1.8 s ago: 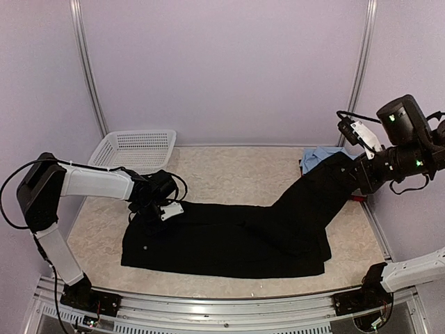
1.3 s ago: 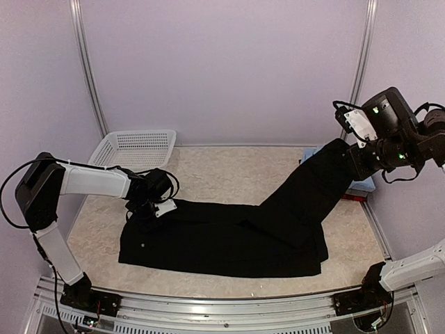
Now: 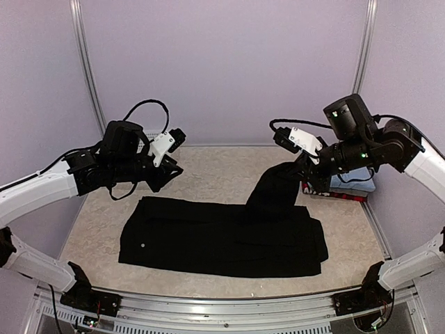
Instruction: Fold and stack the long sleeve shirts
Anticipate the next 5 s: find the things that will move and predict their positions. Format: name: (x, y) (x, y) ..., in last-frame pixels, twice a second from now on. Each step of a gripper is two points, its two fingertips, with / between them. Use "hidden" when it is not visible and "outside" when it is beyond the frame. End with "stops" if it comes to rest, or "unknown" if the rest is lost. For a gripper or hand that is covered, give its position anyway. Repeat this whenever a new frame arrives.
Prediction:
robot's left gripper: (177, 165)/(182, 171) (196, 146)/(210, 171) (237, 184)/(242, 203) (252, 190)/(254, 200) (256, 194)/(256, 194) (247, 180)/(247, 180) (204, 175)/(204, 175) (178, 195)/(178, 195) (164, 202)/(170, 202) (159, 207)/(171, 206) (142, 207)/(156, 205)
robot's right gripper: (287, 174)/(287, 174) (266, 187)/(266, 187) (263, 190)/(263, 190) (260, 194)/(260, 194) (261, 197)/(261, 196) (281, 186)/(291, 171) (280, 192)/(292, 180) (275, 210)/(286, 200) (271, 222)/(283, 213) stops

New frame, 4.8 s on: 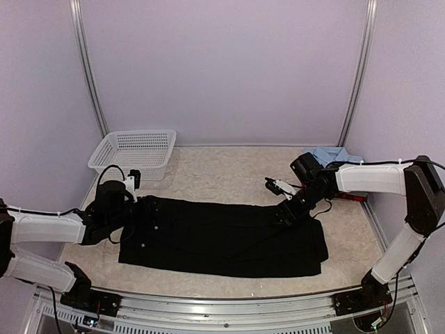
black long sleeve shirt: (221, 239) (221, 239) (221, 239) (221, 239) (221, 239) (220, 237) (221, 238) (221, 239) (221, 239) (213, 234) (212, 221)
robot's left gripper: (149, 202)/(163, 200) (149, 214)/(160, 213) (148, 218)/(158, 217) (154, 222)/(157, 222) (158, 217)/(158, 217) (153, 189)/(153, 189) (150, 202)/(150, 202) (140, 207)/(152, 205) (136, 190)/(158, 186) (123, 178)/(143, 168) (131, 185)/(149, 174)
robot's right gripper: (270, 224)/(281, 216) (270, 224)/(281, 217) (270, 225)/(281, 217) (270, 226)/(280, 218) (270, 226)/(281, 218) (274, 213)/(286, 206) (277, 212)/(289, 206) (277, 214)/(290, 208) (285, 228)/(300, 225) (274, 223)/(289, 220) (257, 180)/(272, 174)

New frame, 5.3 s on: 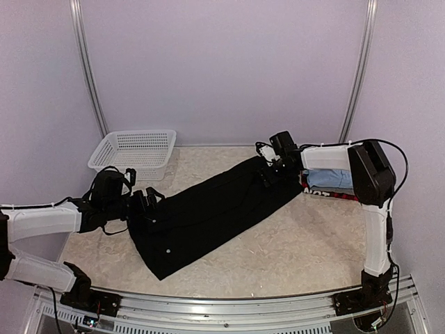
black long sleeve shirt: (212, 212) (212, 212) (225, 221) (233, 235) (233, 230) (233, 221) (234, 214) (240, 215) (246, 216) stops
robot's left gripper: (143, 206)/(163, 197) (151, 221)/(172, 215) (169, 238)/(191, 236) (182, 267)/(209, 273) (177, 240)/(207, 248) (184, 241)/(212, 248) (188, 243)/(215, 248) (208, 257)/(233, 268) (214, 253)/(234, 277) (212, 247)/(224, 276) (216, 252)/(222, 278)
robot's right gripper: (261, 179)/(276, 170) (263, 167)/(279, 159) (270, 171)/(287, 164) (262, 196)/(278, 194) (249, 186)/(265, 184) (243, 172)/(258, 165) (261, 161)/(277, 151) (268, 178)/(284, 171) (275, 209)/(291, 201) (273, 244)/(288, 235) (270, 245)/(285, 235)

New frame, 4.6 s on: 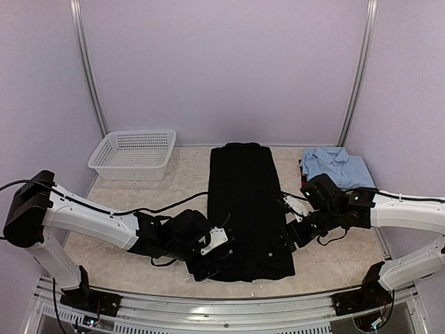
black long sleeve shirt: (246, 216) (247, 216) (245, 219) (240, 226) (236, 231) (236, 231) (239, 237) (240, 225) (241, 214) (240, 209) (240, 206)
robot's left gripper: (210, 244)/(221, 272) (219, 254)/(224, 277) (221, 268)/(221, 270) (209, 280)/(209, 280) (202, 285)/(202, 285) (203, 284)/(203, 284) (205, 288)/(205, 288) (205, 285)/(205, 285) (214, 219)/(214, 219) (208, 206)/(208, 206) (200, 195)/(215, 190)
robot's right gripper: (272, 245)/(287, 235) (271, 244)/(286, 235) (273, 246)/(287, 236) (264, 277)/(278, 262) (261, 295)/(273, 276) (265, 291)/(270, 284) (267, 297)/(267, 297) (264, 283)/(264, 283) (268, 226)/(268, 226) (272, 206)/(272, 206) (278, 192)/(289, 190)

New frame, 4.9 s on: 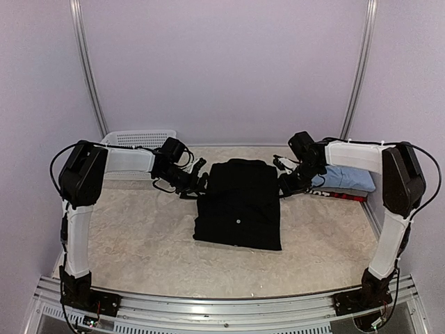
black long sleeve shirt: (240, 206) (240, 206) (240, 206) (240, 207) (240, 208) (240, 208) (241, 211) (248, 225) (257, 239) (260, 241) (254, 249)
robot's left gripper: (201, 197)/(216, 192) (196, 183)/(215, 185) (207, 219)/(227, 226) (195, 220)/(218, 228) (190, 219)/(213, 226) (183, 202)/(205, 208) (185, 204)/(205, 213) (207, 229)/(219, 256) (206, 256)/(208, 288) (211, 269)/(211, 280) (214, 293)/(214, 293)
robot's right gripper: (277, 196)/(286, 194) (272, 193)/(286, 189) (256, 216)/(267, 212) (263, 225)/(275, 220) (258, 233)/(272, 223) (257, 257)/(270, 242) (261, 255)/(262, 253) (267, 279)/(267, 279) (281, 285)/(281, 285) (282, 287)/(282, 287) (285, 296)/(285, 296)

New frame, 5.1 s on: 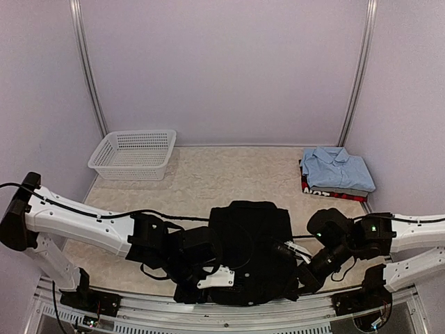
black long sleeve shirt: (250, 253) (243, 256) (239, 256) (235, 254) (233, 252) (233, 252) (234, 253) (235, 254) (236, 261) (235, 266) (233, 267)
robot's left gripper: (211, 301)/(211, 301) (210, 245)/(210, 245) (203, 241)/(203, 241) (196, 240)/(197, 240) (182, 226)/(196, 228) (188, 232)/(201, 237) (198, 237)/(208, 243) (204, 240)/(208, 242) (203, 252)/(205, 252) (203, 258)/(204, 257) (198, 259)/(200, 258)
robot's right gripper: (284, 295)/(284, 295) (277, 247)/(277, 247) (268, 217)/(270, 217) (260, 205)/(269, 204) (265, 204)/(277, 201) (265, 219)/(276, 216) (263, 225)/(273, 223) (263, 228)/(273, 225) (263, 228)/(273, 226) (264, 225)/(274, 223) (264, 222)/(274, 220)

